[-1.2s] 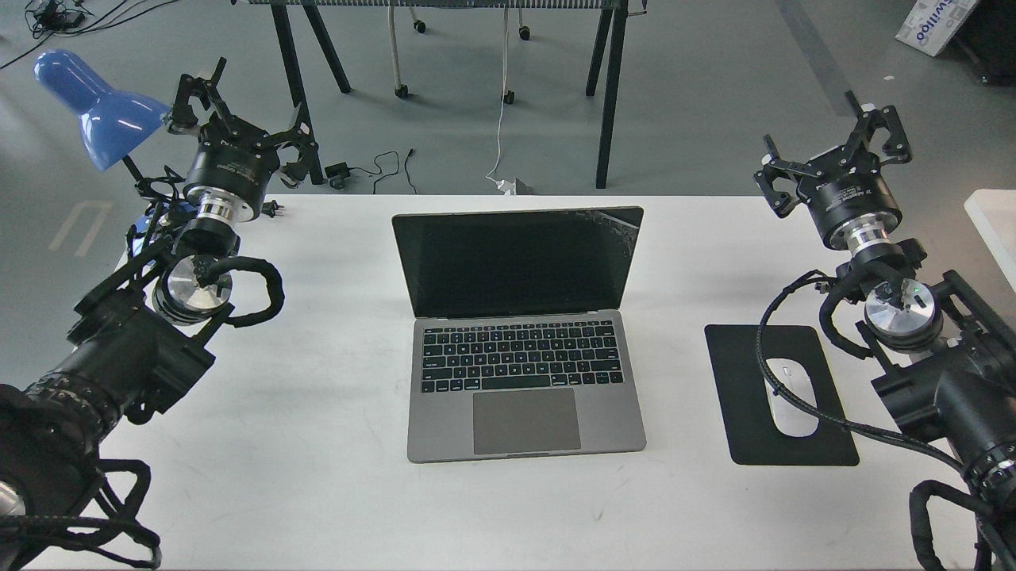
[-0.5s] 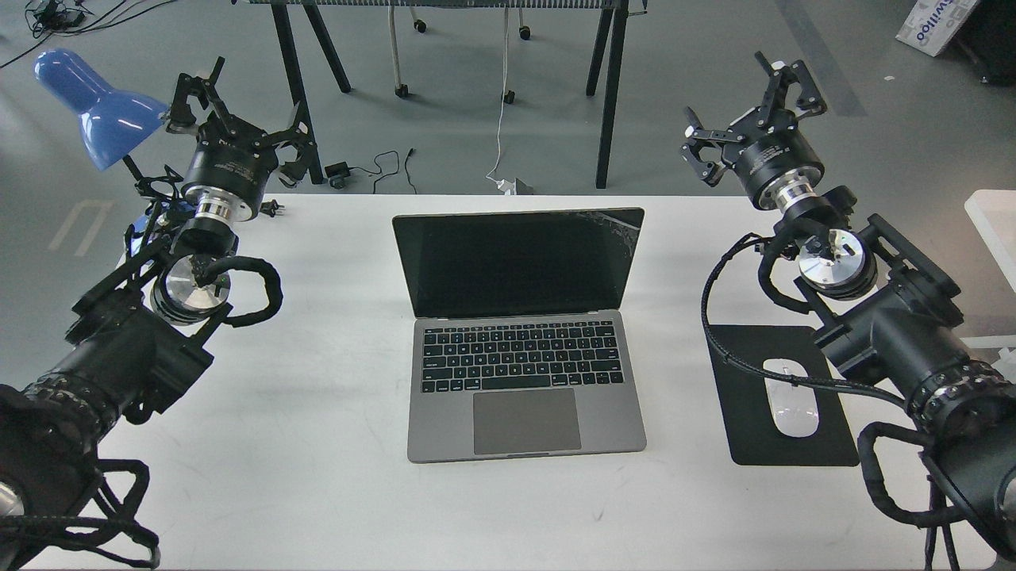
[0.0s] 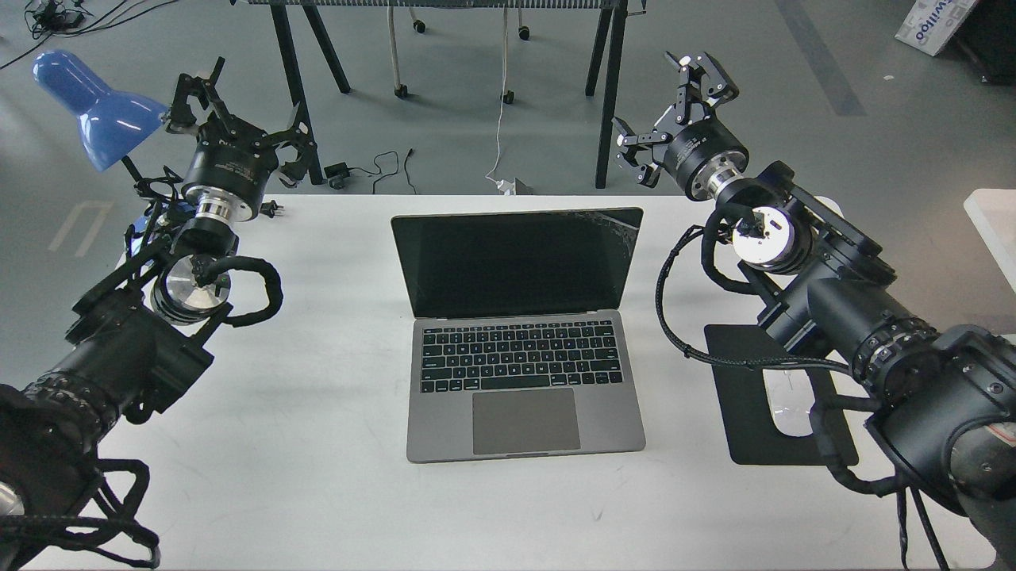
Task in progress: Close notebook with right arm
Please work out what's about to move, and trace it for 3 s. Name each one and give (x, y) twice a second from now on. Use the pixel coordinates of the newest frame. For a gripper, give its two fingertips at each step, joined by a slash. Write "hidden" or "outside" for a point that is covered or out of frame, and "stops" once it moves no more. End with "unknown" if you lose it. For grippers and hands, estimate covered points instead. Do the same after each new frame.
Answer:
grey laptop: (521, 335) (521, 335) (521, 363) (522, 385) stops
robot's right gripper: (666, 56)/(618, 116) (638, 84)/(597, 144) (562, 132)/(525, 196) (564, 215)/(531, 280) (549, 308)/(532, 371) (561, 325)/(550, 386) (563, 329)/(553, 389)

